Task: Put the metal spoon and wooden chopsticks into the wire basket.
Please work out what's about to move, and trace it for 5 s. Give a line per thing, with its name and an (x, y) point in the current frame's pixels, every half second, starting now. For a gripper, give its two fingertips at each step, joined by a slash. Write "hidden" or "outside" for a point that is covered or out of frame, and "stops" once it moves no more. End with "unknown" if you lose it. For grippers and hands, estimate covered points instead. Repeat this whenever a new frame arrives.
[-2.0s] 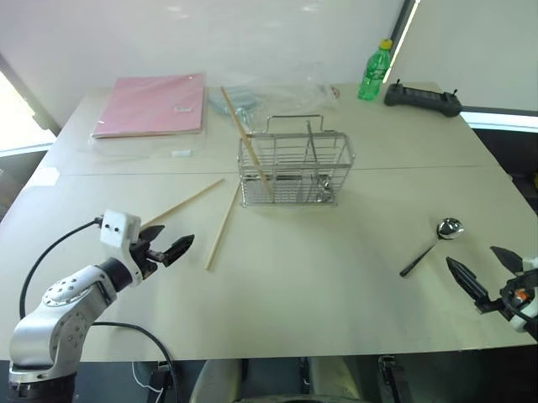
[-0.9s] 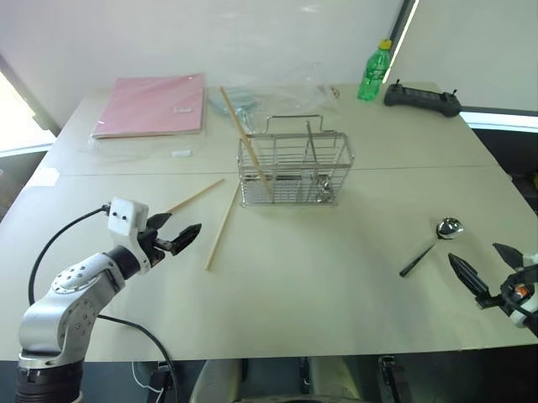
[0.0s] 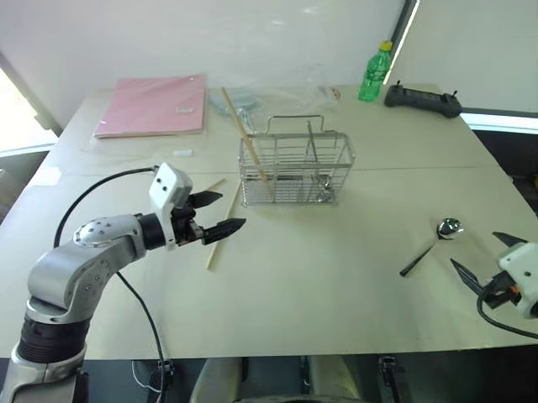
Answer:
metal spoon: (432, 246) (432, 246) (432, 245) (430, 243) (430, 243) (430, 243) (430, 242) (430, 242) (430, 241) (421, 179) (409, 97)
left gripper: (223, 195)/(246, 220) (219, 194)/(244, 216) (215, 190)/(242, 210) (217, 186)/(244, 205) (217, 185)/(245, 202) (218, 184)/(245, 200) (235, 194)/(258, 217) (256, 207)/(271, 238) (276, 220)/(285, 259) (276, 216)/(285, 254) (276, 211)/(286, 248)
right gripper: (450, 259)/(492, 233) (427, 261)/(459, 233) (426, 254)/(458, 223) (447, 235)/(474, 202) (450, 225)/(467, 207) (453, 215)/(460, 212) (452, 216)/(458, 214) (451, 221)/(456, 219) (450, 227)/(454, 223) (445, 156)/(451, 152) (440, 64)/(446, 59)

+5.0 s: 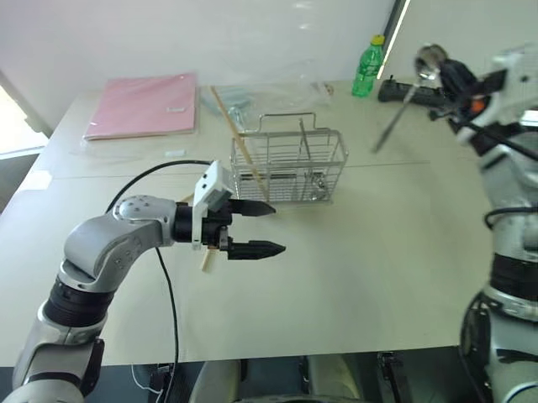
metal spoon: (409, 97) (360, 72) (328, 141) (323, 157) (326, 158) stops
left gripper: (276, 211)/(286, 248) (250, 145)/(273, 174) (248, 140)/(272, 167) (240, 137)/(264, 164) (213, 141)/(234, 167) (200, 158)/(214, 183) (203, 175)/(214, 201) (207, 178)/(216, 187) (205, 172)/(216, 184) (204, 166)/(215, 180) (213, 174)/(223, 190)
right gripper: (440, 64)/(446, 59) (385, 26)/(391, 22) (345, 69)/(371, 58) (357, 84)/(394, 59) (354, 148)/(379, 112) (336, 217)/(351, 177) (341, 239)/(356, 197) (342, 256)/(356, 212) (339, 252)/(352, 208) (336, 248)/(349, 204) (333, 243)/(351, 202)

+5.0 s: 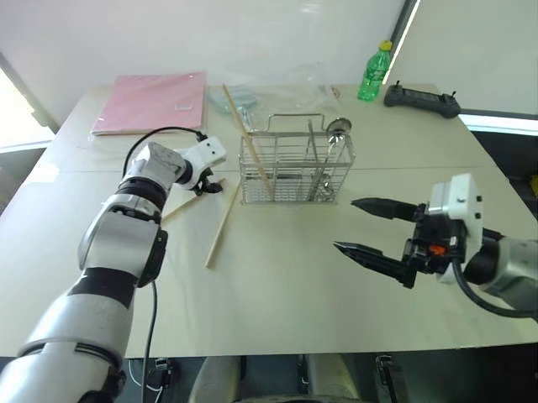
wooden chopstick: (177, 207) (177, 206) (179, 156) (200, 86) (242, 92) (264, 123) stops
left gripper: (213, 174)/(223, 190) (214, 180)/(219, 185) (200, 118)/(204, 122) (197, 26)/(201, 28) (243, 29)/(248, 31) (249, 24)/(282, 24) (218, 10)/(249, 12) (190, 63)/(201, 70) (206, 116)/(218, 128) (222, 170)/(235, 187) (231, 183)/(241, 197)
right gripper: (333, 243)/(351, 202) (336, 240)/(355, 200) (336, 241)/(354, 201) (336, 245)/(353, 206) (336, 243)/(354, 205) (337, 244)/(355, 206) (339, 251)/(356, 213) (337, 254)/(354, 216) (333, 251)/(352, 215) (329, 249)/(350, 214) (329, 245)/(352, 211)

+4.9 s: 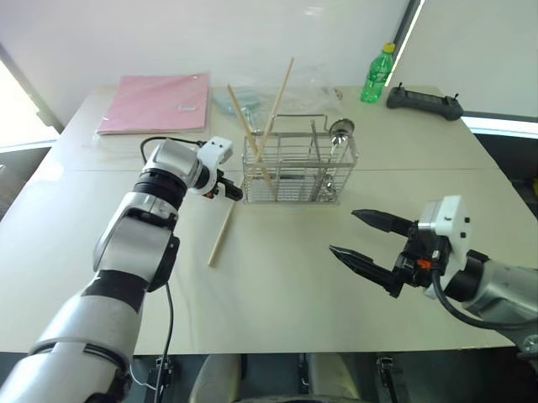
wooden chopstick: (224, 222) (227, 222) (224, 222) (218, 221) (190, 215) (185, 211) (185, 211) (187, 211) (190, 217) (183, 215) (168, 53)
left gripper: (230, 182)/(242, 197) (232, 188)/(238, 194) (230, 189)/(235, 194) (228, 188)/(233, 193) (223, 185)/(228, 191) (221, 184)/(227, 190) (219, 181)/(227, 189) (223, 183)/(230, 190) (222, 184)/(226, 188) (209, 178)/(214, 182) (145, 0)/(150, 0)
right gripper: (329, 246)/(351, 212) (329, 243)/(352, 210) (326, 248)/(349, 212) (319, 258)/(340, 221) (319, 254)/(341, 218) (320, 248)/(342, 212) (323, 239)/(345, 202) (331, 234)/(352, 197) (332, 266)/(351, 229) (332, 263)/(350, 225) (341, 262)/(360, 225)

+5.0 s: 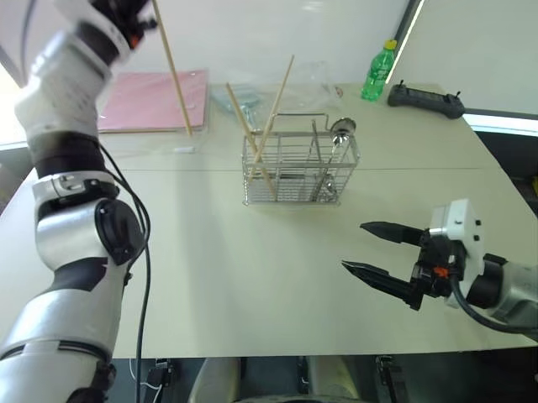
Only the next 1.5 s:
wooden chopstick: (168, 53) (256, 71) (277, 81) (277, 133)
left gripper: (145, 0)/(150, 0) (256, 13)/(262, 15) (286, 17)/(292, 19) (274, 6)/(312, 15)

